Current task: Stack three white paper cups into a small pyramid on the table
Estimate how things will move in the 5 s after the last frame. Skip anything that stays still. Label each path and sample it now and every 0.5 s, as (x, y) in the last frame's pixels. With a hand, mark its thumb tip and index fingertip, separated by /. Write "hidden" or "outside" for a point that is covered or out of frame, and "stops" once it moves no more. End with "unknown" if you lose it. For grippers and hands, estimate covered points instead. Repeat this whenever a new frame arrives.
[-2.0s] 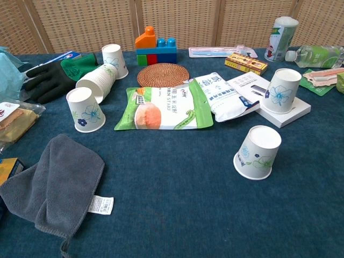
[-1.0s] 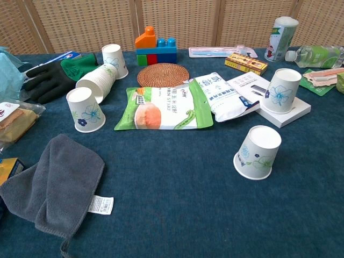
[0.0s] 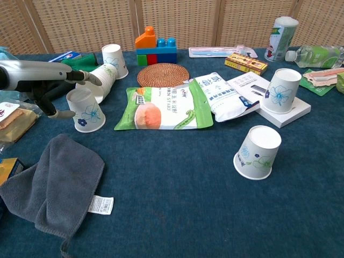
white floral paper cup: (86, 110) (86, 110) (84, 113) (84, 107) (94, 98) (127, 117) (151, 133) (174, 140) (195, 143) (208, 146) (212, 148)
left robot hand: (74, 114)/(101, 84) (81, 113)/(105, 86) (84, 109)/(102, 93) (85, 103)/(101, 92) (91, 93)/(109, 82) (123, 112)/(146, 100) (150, 130)/(173, 119) (176, 138)/(197, 128) (200, 142)/(218, 132) (214, 145)/(231, 135) (219, 147)/(236, 137)

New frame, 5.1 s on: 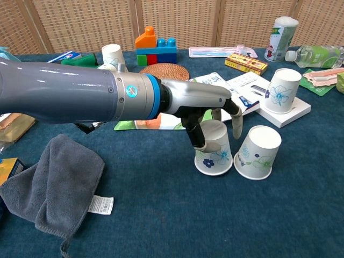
left robot hand: (220, 147)/(236, 138) (220, 147)/(242, 132) (205, 135)/(237, 106) (149, 104)/(186, 62) (94, 82)/(133, 35) outside outside outside outside outside outside
right robot hand: outside outside outside outside outside (337, 81)/(313, 39) (305, 92)/(275, 53) (291, 93)/(261, 59) (289, 94)/(259, 63) (283, 95)/(262, 78) (283, 90)/(272, 84)

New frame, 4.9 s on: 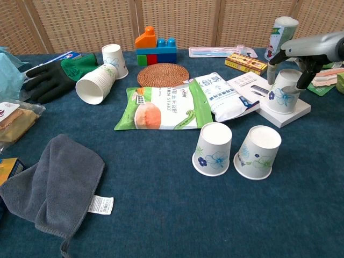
white floral paper cup: (284, 92) (291, 94) (294, 91) (292, 90) (285, 88) (275, 95) (264, 104) (250, 109) (243, 112) (244, 114) (243, 116)
right robot hand: (283, 89)/(271, 83) (283, 92)/(277, 88) (287, 89)/(281, 85) (286, 87)/(277, 83) (280, 85)/(269, 82) (270, 95)/(259, 91) (257, 105)/(245, 101) (242, 111)/(230, 107) (235, 114)/(223, 110) (236, 116)/(222, 111) (240, 117)/(218, 110)

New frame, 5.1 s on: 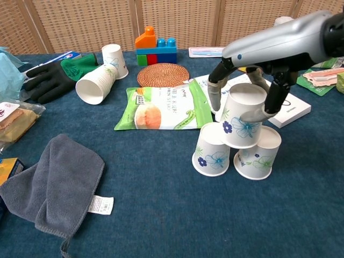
right robot hand: (241, 118)/(217, 110) (244, 118)/(211, 104) (247, 118)/(205, 95) (262, 130)/(203, 88) (269, 121)/(212, 79) (284, 106)/(232, 66) (305, 86)/(262, 50) (333, 82)/(297, 45) outside outside outside

